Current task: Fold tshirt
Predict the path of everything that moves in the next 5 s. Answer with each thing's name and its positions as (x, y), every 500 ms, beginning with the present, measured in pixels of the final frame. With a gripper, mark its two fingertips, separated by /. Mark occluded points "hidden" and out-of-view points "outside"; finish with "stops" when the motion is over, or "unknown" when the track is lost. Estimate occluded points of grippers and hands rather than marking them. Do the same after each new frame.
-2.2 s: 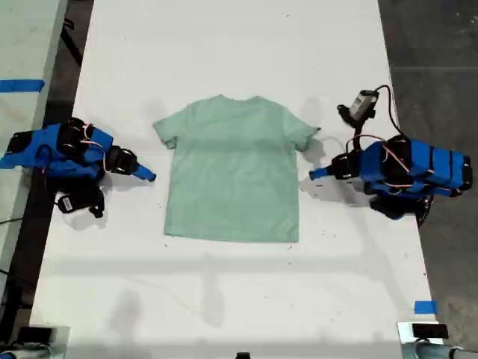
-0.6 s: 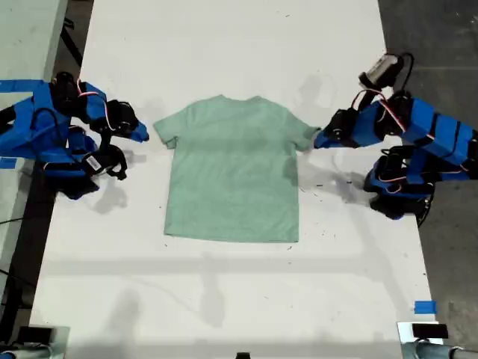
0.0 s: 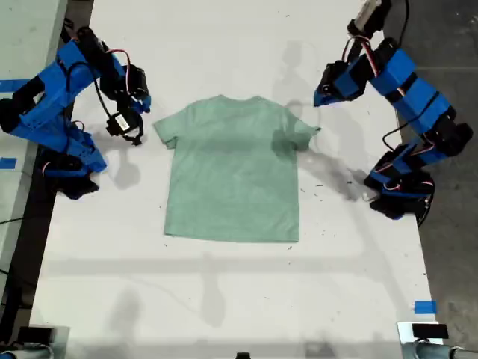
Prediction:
mint green t-shirt: (234, 168) (234, 168) (235, 168) (235, 168) (243, 166) (239, 168) (235, 170) (235, 170) (235, 170) (232, 168) (225, 164)
left gripper: (149, 110)/(144, 111) (150, 109)/(145, 111) (151, 108)/(146, 110) (152, 108)/(147, 110) (152, 108)/(147, 110) (152, 108)/(148, 110) (153, 108)/(149, 111) (160, 110)/(149, 112) (180, 112)/(156, 115) (190, 113)/(167, 119) (179, 117)/(171, 119)
right gripper: (314, 104)/(317, 105) (309, 114)/(316, 115) (305, 124)/(315, 124) (300, 135)/(314, 134) (306, 123)/(309, 123) (277, 122)/(280, 123) (240, 129)/(258, 132) (234, 128)/(267, 133) (257, 122)/(291, 128) (267, 122)/(299, 129) (272, 121)/(304, 129)

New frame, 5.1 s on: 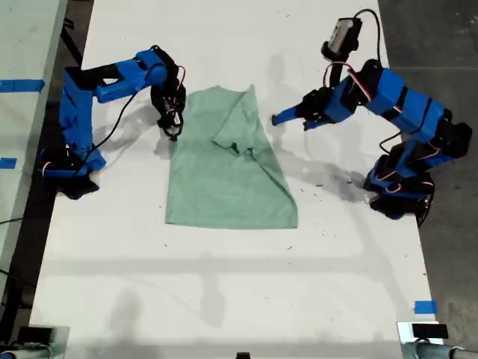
left gripper: (177, 118)/(172, 120) (178, 113)/(174, 115) (198, 111)/(194, 114) (217, 123)/(209, 124) (210, 137)/(192, 135) (203, 152)/(176, 147) (196, 179)/(167, 174) (195, 184)/(167, 180) stops
right gripper: (273, 121)/(305, 129) (275, 123)/(307, 131) (278, 124)/(310, 133) (279, 132)/(310, 139) (276, 150)/(308, 153) (273, 168)/(305, 168) (274, 188)/(305, 185) (277, 197)/(299, 193) (275, 198)/(280, 197) (266, 191)/(270, 191) (255, 187)/(258, 187)

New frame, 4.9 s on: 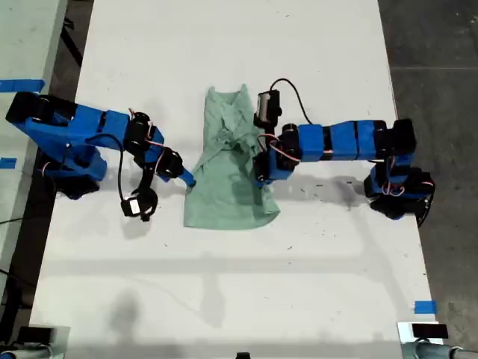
left gripper: (193, 185)/(165, 181) (194, 185)/(165, 181) (193, 185)/(165, 181) (198, 185)/(174, 183) (194, 183)/(181, 184) (197, 180)/(193, 182) (217, 175)/(212, 177) (226, 174)/(209, 172) (234, 172)/(207, 168) (209, 176)/(180, 171) (197, 190)/(165, 186)
right gripper: (258, 186)/(261, 186) (241, 188)/(248, 188) (220, 179)/(255, 182) (224, 180)/(261, 182) (228, 182)/(265, 184) (231, 184)/(268, 185) (234, 183)/(271, 186) (237, 183)/(272, 186) (239, 183)/(274, 186) (243, 190)/(278, 192) (250, 204)/(286, 205)

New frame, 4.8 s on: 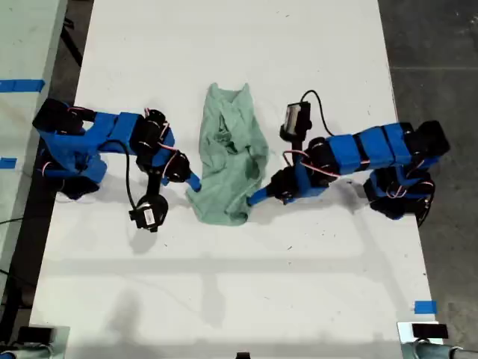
left gripper: (199, 190)/(167, 185) (194, 191)/(164, 187) (198, 191)/(180, 191) (191, 187)/(184, 188) (204, 183)/(201, 185) (233, 193)/(214, 190) (231, 192)/(202, 184) (198, 193)/(170, 189) (193, 197)/(164, 194) (205, 195)/(181, 193) (215, 197)/(196, 194)
right gripper: (248, 202)/(284, 203) (254, 207)/(290, 208) (252, 202)/(288, 204) (250, 201)/(286, 202) (250, 202)/(286, 203) (252, 202)/(288, 203) (254, 201)/(290, 202) (257, 203)/(293, 205) (255, 205)/(292, 207) (237, 204)/(272, 202) (227, 207)/(255, 204)

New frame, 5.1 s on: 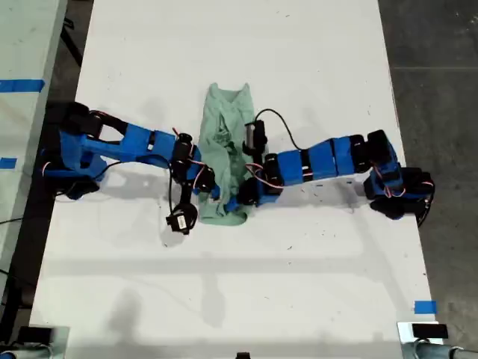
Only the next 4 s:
mint green t-shirt: (229, 156) (229, 156) (231, 169) (231, 174) (233, 151) (232, 143) stops
left gripper: (217, 197)/(199, 194) (211, 196)/(208, 197) (215, 205)/(211, 206) (215, 195)/(212, 197) (218, 143)/(214, 145) (213, 114)/(203, 114) (208, 97)/(183, 96) (189, 118)/(167, 119) (165, 149)/(152, 152)
right gripper: (227, 208)/(252, 206) (243, 207)/(247, 206) (246, 219)/(250, 218) (244, 197)/(248, 198) (241, 136)/(244, 137) (244, 119)/(252, 121) (249, 124)/(271, 125) (273, 144)/(290, 146) (302, 169)/(309, 171)

